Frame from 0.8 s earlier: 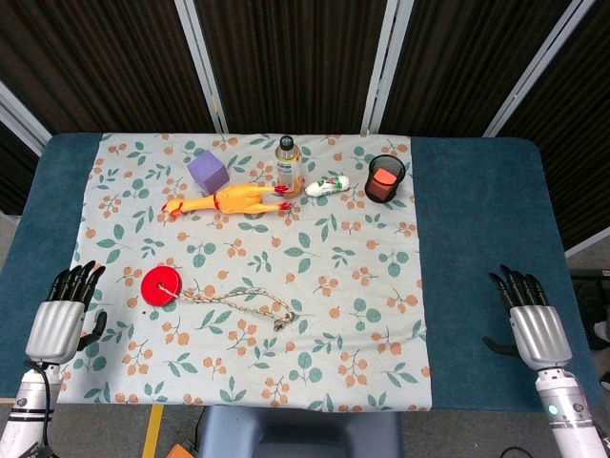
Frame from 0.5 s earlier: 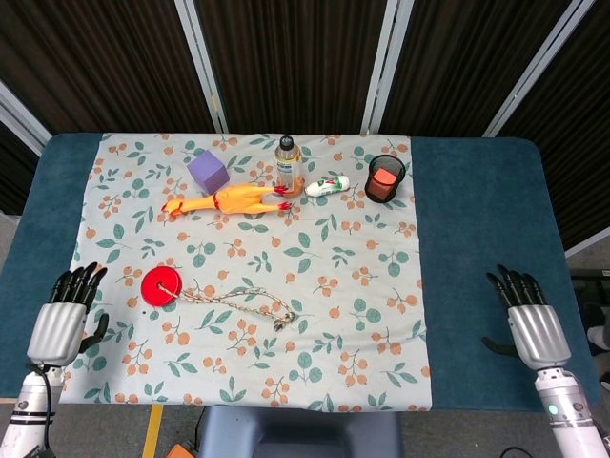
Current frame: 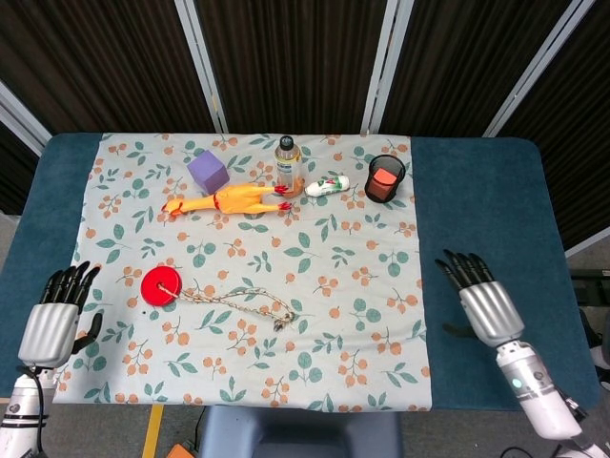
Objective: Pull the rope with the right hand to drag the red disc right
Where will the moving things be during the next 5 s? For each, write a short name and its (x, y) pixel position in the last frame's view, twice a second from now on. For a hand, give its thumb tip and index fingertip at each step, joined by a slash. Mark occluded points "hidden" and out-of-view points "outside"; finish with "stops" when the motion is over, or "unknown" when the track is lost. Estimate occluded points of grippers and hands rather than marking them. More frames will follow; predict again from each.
red disc: (161, 286) (161, 286) (161, 286) (161, 286) (164, 287) (181, 289) (248, 296) (315, 291) (355, 289) stops
braided beige rope: (238, 302) (238, 302) (238, 302) (238, 302) (240, 304) (257, 301) (326, 286) (394, 273) (422, 269) (391, 274) (373, 272)
left robot hand: (99, 314)/(99, 267) (82, 320)/(80, 273) (77, 320)/(75, 274) (76, 323)/(73, 276) (76, 323)/(73, 276) (77, 323)/(74, 277) (80, 322)/(78, 276) (90, 322)/(89, 276) stops
right robot hand: (443, 325)/(437, 260) (337, 332)/(304, 275) (293, 358)/(254, 306) (297, 358)/(261, 308) (301, 349)/(272, 294) (319, 330)/(297, 274) (387, 281)/(376, 236) (455, 257)/(459, 212) (466, 244)/(476, 195) (401, 262)/(401, 209) (371, 289)/(363, 239)

